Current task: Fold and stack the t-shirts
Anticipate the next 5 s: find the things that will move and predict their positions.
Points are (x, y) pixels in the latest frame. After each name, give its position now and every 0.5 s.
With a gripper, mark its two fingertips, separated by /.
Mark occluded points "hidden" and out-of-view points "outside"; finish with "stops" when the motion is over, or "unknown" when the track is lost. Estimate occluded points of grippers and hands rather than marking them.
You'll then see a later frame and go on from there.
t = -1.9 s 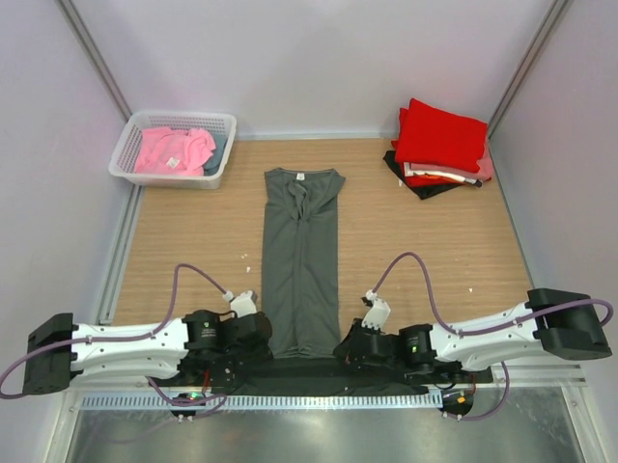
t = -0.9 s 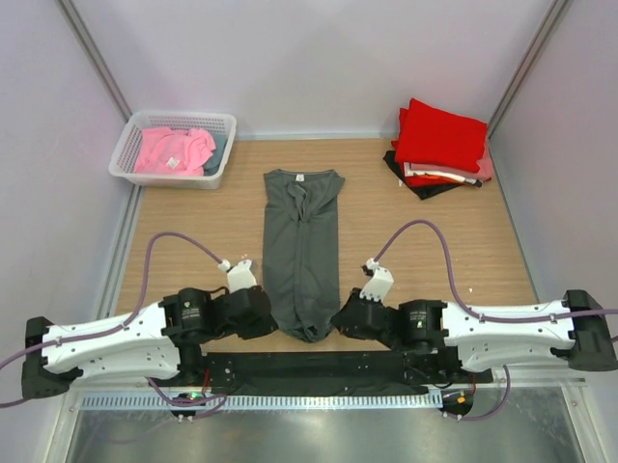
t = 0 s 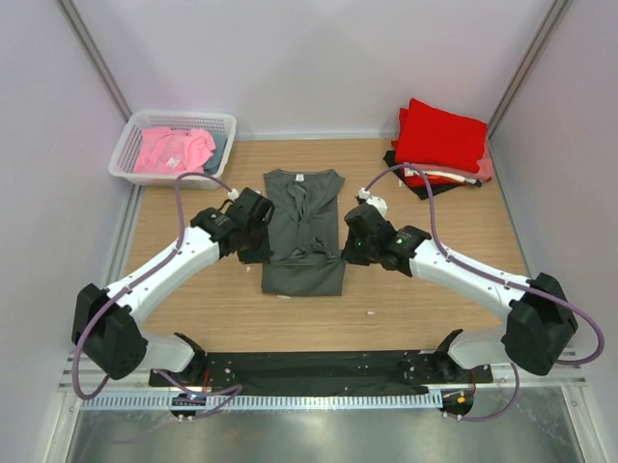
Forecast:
robot's left gripper: (269, 260)/(269, 260) (270, 241)/(270, 241) (264, 215)/(283, 210) (264, 239)/(281, 235) (275, 251)/(291, 248) (273, 216)/(288, 215) (253, 240)/(272, 236) (254, 292)/(273, 285) (253, 293)/(270, 286) (253, 289)/(267, 283) (260, 280)/(262, 279)
robot's right gripper: (345, 254)/(345, 254) (339, 235)/(339, 235) (326, 209)/(344, 209) (322, 246)/(324, 246) (316, 247)/(317, 247) (321, 217)/(321, 217) (333, 224)/(355, 224) (330, 283)/(347, 285) (324, 278)/(334, 280) (324, 277)/(329, 278) (325, 278)/(326, 278)

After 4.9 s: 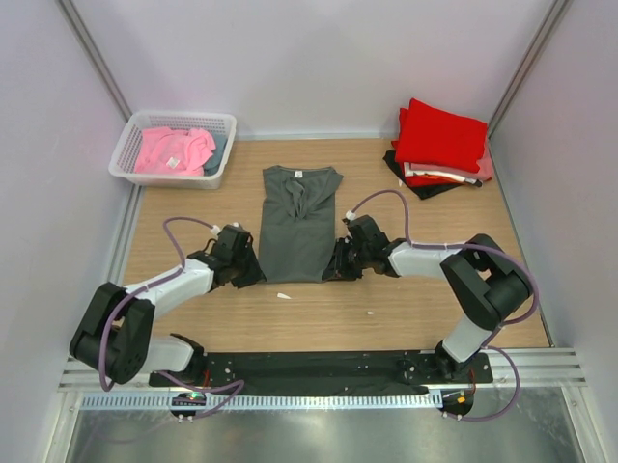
dark grey t-shirt: (299, 226) (301, 230) (307, 236) (312, 240) (313, 232) (314, 230) (314, 230) (308, 233) (317, 209) (342, 167) (383, 127)
robot's left gripper: (258, 281)/(264, 278) (263, 280)/(263, 280) (263, 297)/(263, 297) (271, 257)/(271, 257) (273, 194)/(285, 190) (268, 207)/(291, 195) (255, 214)/(282, 206) (240, 222)/(268, 217) (225, 245)/(254, 239) (222, 274)/(250, 267) (223, 273)/(251, 267)
robot's right gripper: (324, 278)/(327, 278) (332, 286)/(332, 286) (339, 309)/(339, 309) (349, 262)/(349, 262) (340, 200)/(363, 205) (352, 205)/(382, 215) (335, 214)/(360, 223) (330, 224)/(334, 226) (328, 199)/(329, 199) (345, 144)/(345, 145) (389, 97)/(389, 97)

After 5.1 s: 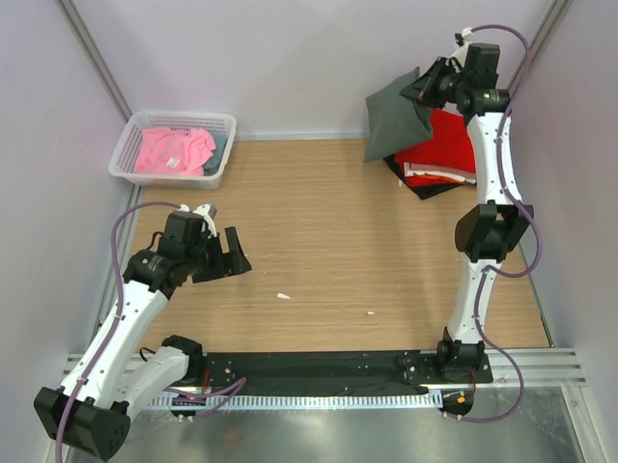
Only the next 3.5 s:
dark grey t-shirt: (397, 116) (416, 127) (438, 130) (441, 129) stops
robot's right gripper: (404, 92)/(404, 92) (430, 100)/(430, 100) (467, 118)/(467, 119) (470, 118)/(470, 119) (473, 119)/(473, 120) (469, 117)/(478, 137) (497, 115)/(507, 140) (379, 173)/(398, 187)

